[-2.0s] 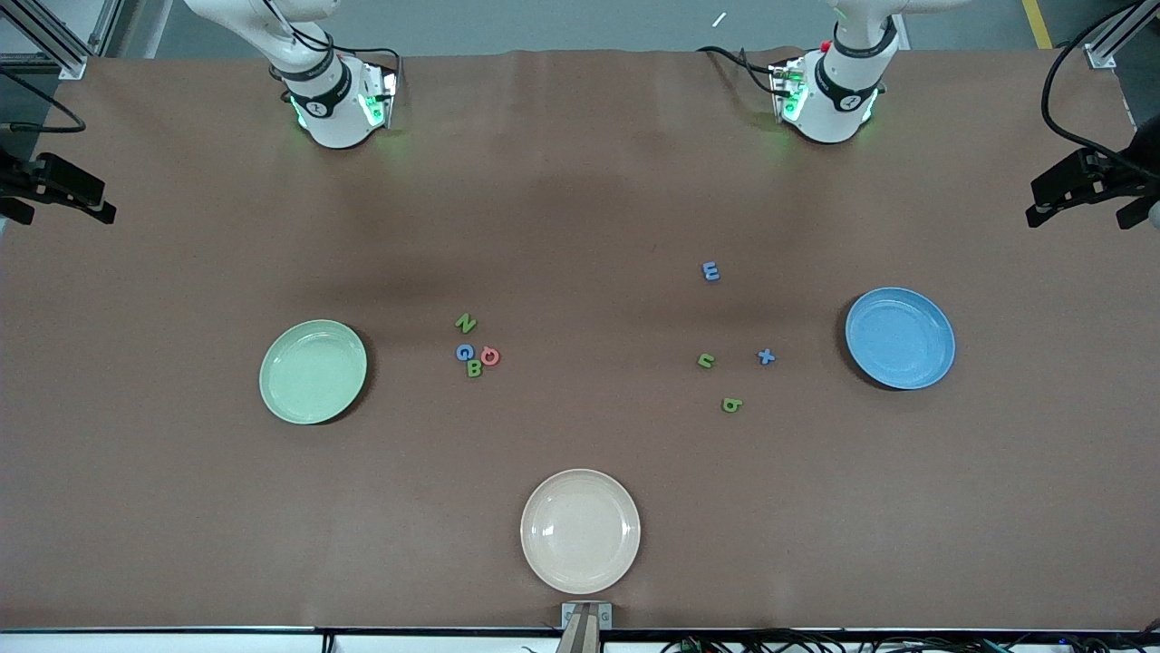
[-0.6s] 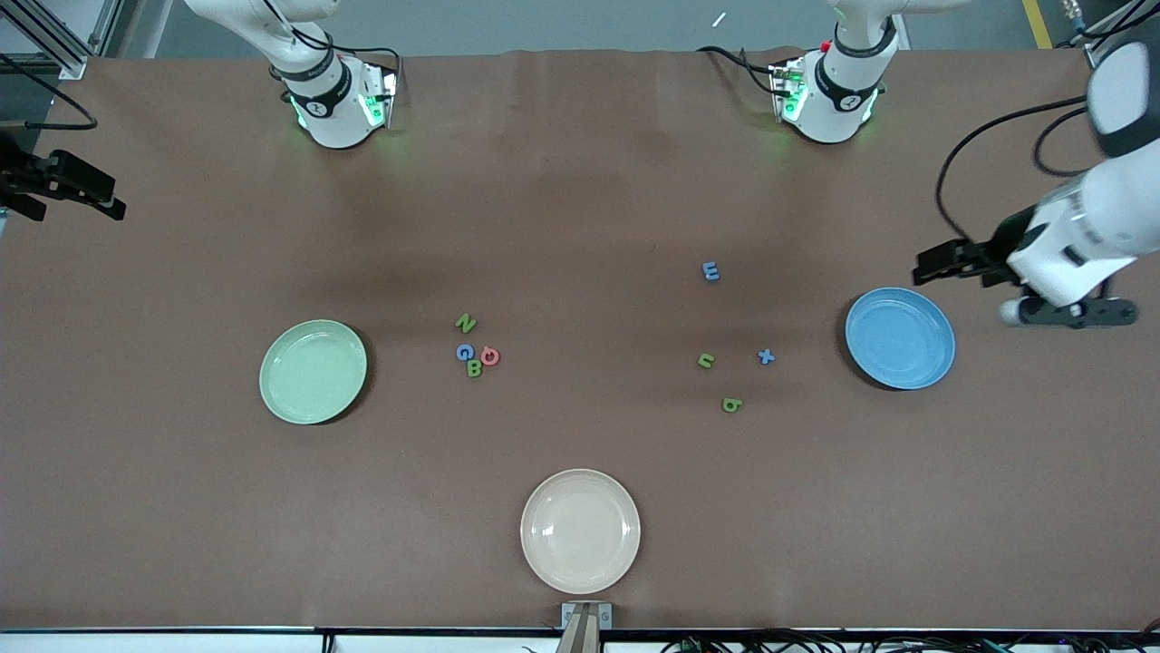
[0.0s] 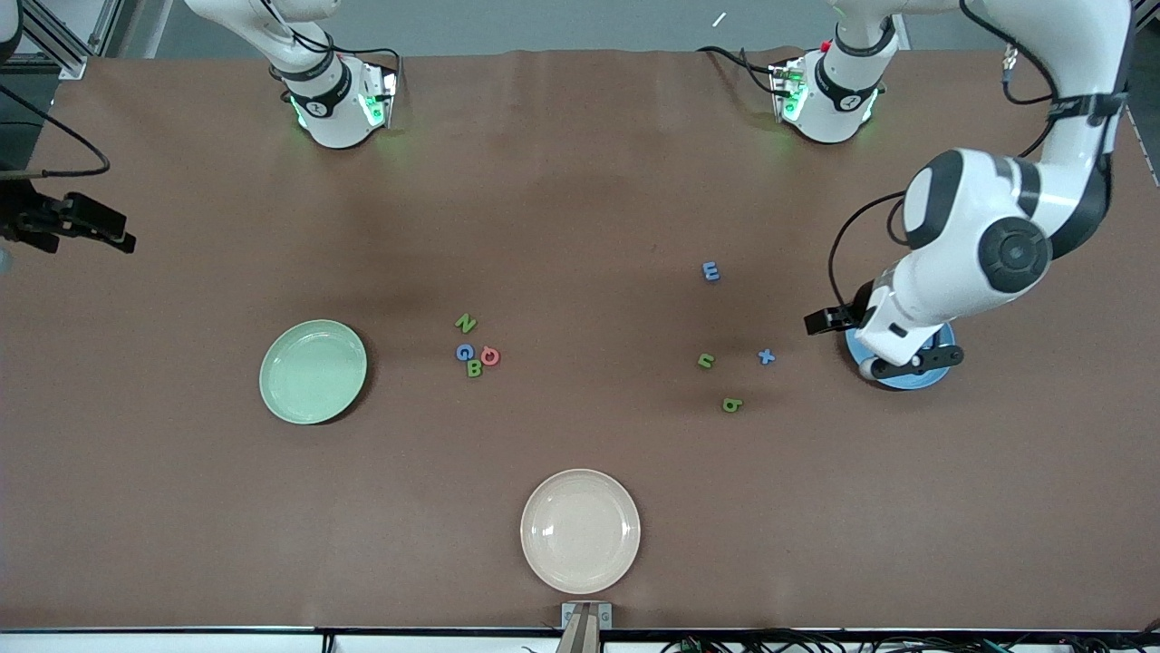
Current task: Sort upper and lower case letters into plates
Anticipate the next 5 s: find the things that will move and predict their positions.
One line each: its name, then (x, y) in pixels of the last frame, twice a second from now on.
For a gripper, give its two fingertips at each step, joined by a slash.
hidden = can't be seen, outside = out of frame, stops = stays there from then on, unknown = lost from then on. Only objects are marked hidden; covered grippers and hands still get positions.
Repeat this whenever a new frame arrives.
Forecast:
green letter N: (466, 323) (466, 323) (466, 323) (466, 323) (466, 323) (466, 323) (466, 323) (466, 323) (466, 323) (455, 325) (340, 340)
robot's left gripper: (813, 329)/(866, 320) (772, 353)/(818, 341) (750, 366)/(792, 354) (756, 363)/(783, 355) (755, 362)/(781, 354) (755, 363)/(776, 356) (756, 363)/(769, 360) (788, 368)/(801, 366) (878, 334)/(893, 335) (889, 331)/(904, 332) (880, 328)/(895, 329)
robot's right gripper: (61, 246)/(131, 245) (61, 286)/(124, 291) (133, 292)/(181, 308) (268, 281)/(311, 308) (359, 277)/(395, 307) (409, 301)/(442, 329) (438, 301)/(470, 328) (451, 307)/(479, 331) (463, 320)/(477, 332) (452, 320)/(463, 330) (339, 335)/(352, 345)

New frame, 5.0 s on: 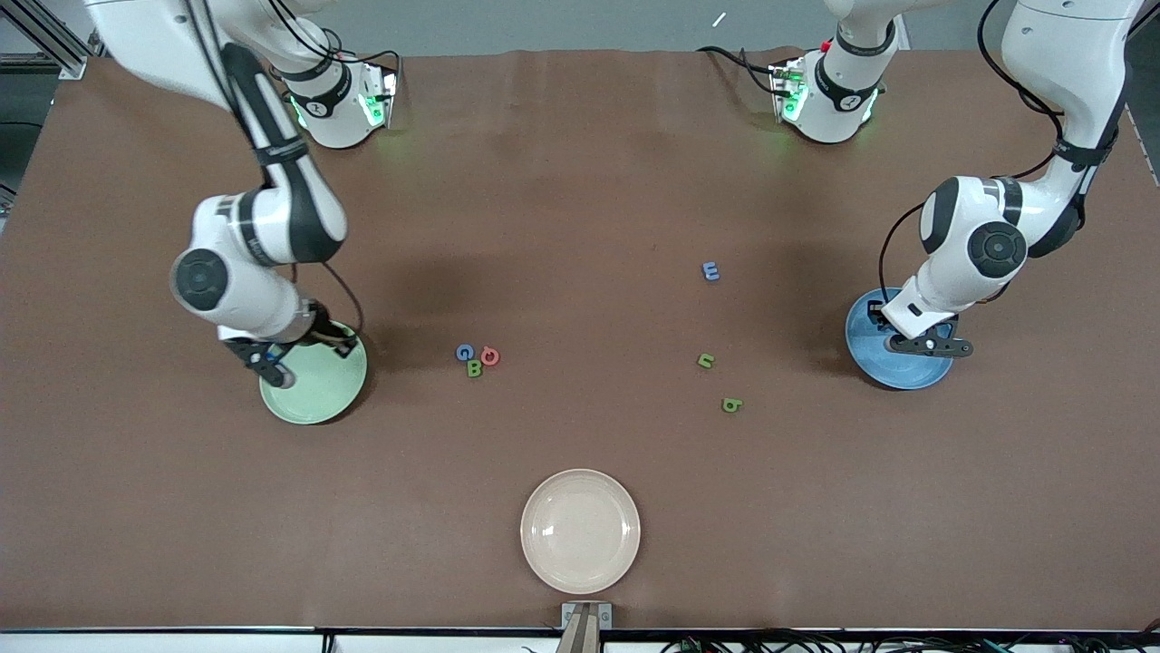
green letter N: (341, 339) (316, 352) (337, 353) (343, 354) (343, 354) hidden (343, 354) stops
robot's left gripper: (881, 328)/(895, 329) (875, 324)/(895, 325) (851, 339)/(901, 343) (787, 374)/(837, 370) (727, 397)/(774, 394) (717, 402)/(764, 401) (716, 407)/(755, 406) (725, 410)/(746, 409) (728, 411)/(741, 410) (756, 408)/(768, 406) (817, 370)/(830, 369)
robot's right gripper: (346, 333)/(358, 344) (312, 346)/(324, 355) (342, 345)/(354, 354) (338, 346)/(350, 355) (326, 342)/(357, 370) (389, 333)/(419, 366) (414, 342)/(438, 376) (436, 336)/(460, 371) (435, 336)/(459, 371) (443, 333)/(466, 366) (454, 331)/(475, 360)

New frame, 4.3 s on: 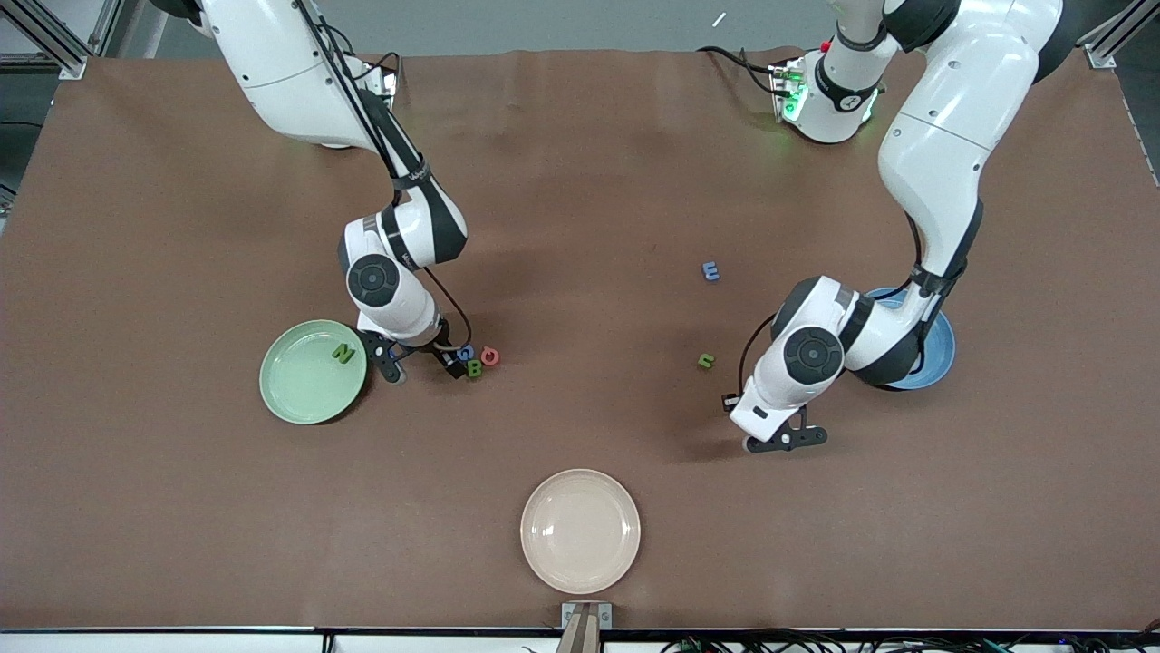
blue letter G: (466, 352) (466, 352) (466, 352) (466, 352) (466, 352) (461, 352) (417, 353) (331, 355) (322, 353) (313, 350) (313, 350)
robot's left gripper: (743, 410)/(755, 408) (796, 385)/(809, 384) (868, 356)/(881, 356) (900, 349)/(912, 351) (912, 343)/(925, 345) (907, 342)/(928, 345) (871, 345)/(921, 353) (829, 350)/(880, 352) (769, 359)/(818, 355) (715, 370)/(762, 364) (683, 374)/(730, 368)
robot's right gripper: (438, 334)/(461, 368) (454, 331)/(475, 360) (455, 332)/(474, 360) (449, 336)/(469, 363) (451, 339)/(468, 362) (455, 345)/(465, 358) (417, 348)/(426, 361) (305, 355)/(317, 367) (294, 351)/(304, 363) (304, 348)/(314, 361) (293, 341)/(318, 369)

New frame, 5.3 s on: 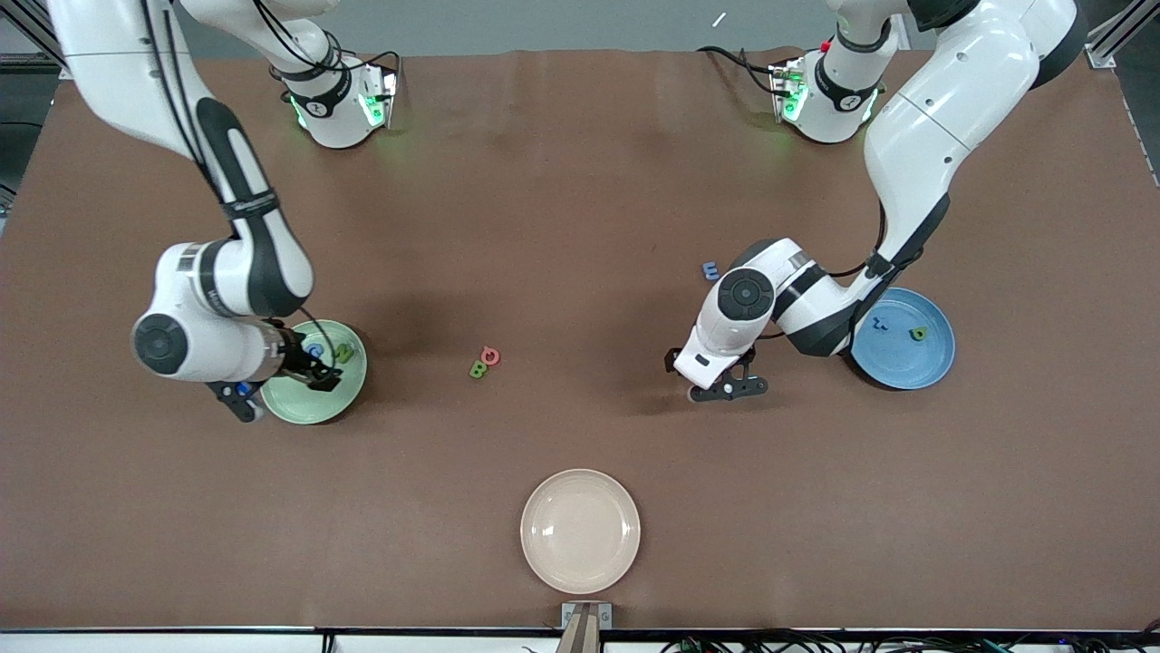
green letter B: (478, 370) (478, 370) (478, 370) hidden hidden hidden hidden hidden hidden (341, 377) (341, 377)
robot's left gripper: (680, 371)/(725, 365) (686, 369)/(719, 365) (689, 368)/(711, 365) (693, 367)/(706, 365) (709, 368)/(722, 366) (746, 359)/(759, 357) (819, 343)/(833, 342) (885, 347)/(900, 347) (898, 356)/(912, 357) (898, 357)/(915, 359) (881, 354)/(930, 359)
robot's right gripper: (307, 341)/(340, 374) (383, 355)/(420, 382) (430, 357)/(467, 381) (452, 357)/(487, 380) (460, 360)/(487, 377) (469, 369)/(480, 375) (430, 370)/(440, 377) (338, 374)/(349, 381) stops

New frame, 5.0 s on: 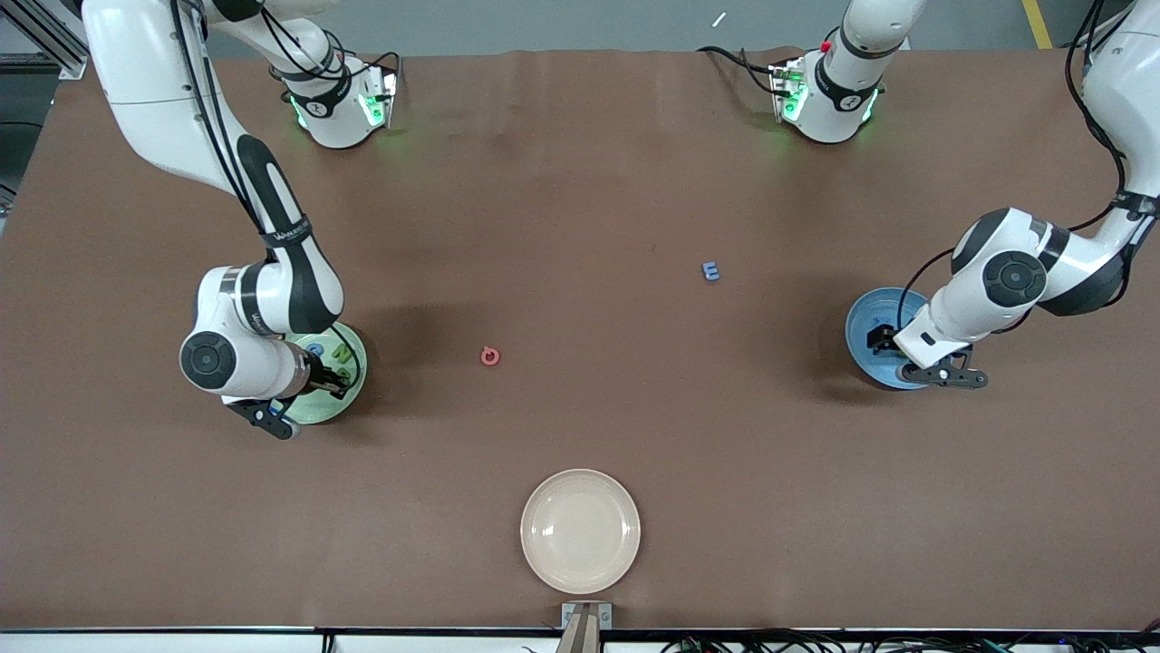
robot's left gripper: (878, 352)/(928, 357) (827, 332)/(878, 328) (758, 307)/(804, 292) (713, 295)/(755, 279) (693, 295)/(734, 279) (694, 290)/(727, 278) (694, 284)/(720, 274) (695, 280)/(719, 272) (698, 279)/(710, 275) (718, 296)/(731, 293) (803, 336)/(817, 335)
robot's right gripper: (330, 373)/(344, 382) (321, 362)/(361, 388) (416, 346)/(456, 374) (464, 341)/(503, 363) (482, 346)/(513, 362) (483, 349)/(507, 361) (483, 352)/(498, 361) (390, 358)/(407, 367) (286, 366)/(304, 374) (301, 375)/(318, 383) (292, 372)/(319, 385)

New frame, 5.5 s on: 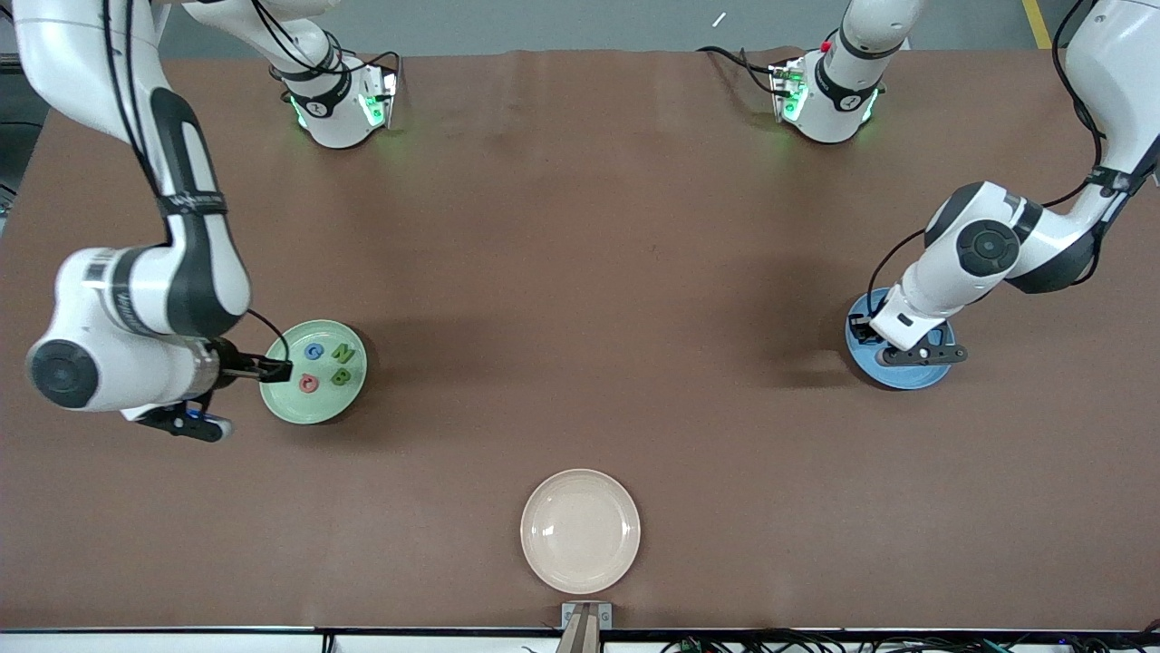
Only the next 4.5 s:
robot's left gripper: (863, 340)/(877, 340) (876, 346)/(890, 346) (871, 348)/(884, 348) (873, 353)/(893, 352) (870, 359)/(918, 358) (875, 367)/(923, 369) (851, 366)/(899, 366) (825, 357)/(875, 355) (902, 328)/(958, 320) (942, 297)/(1005, 289)
robot's right gripper: (235, 352)/(286, 365) (144, 314)/(203, 322) (55, 296)/(121, 299) (41, 307)/(111, 307) (15, 279)/(89, 280) (15, 264)/(89, 265) (5, 259)/(78, 259) (11, 248)/(83, 248) (29, 250)/(103, 246) (43, 248)/(114, 244)

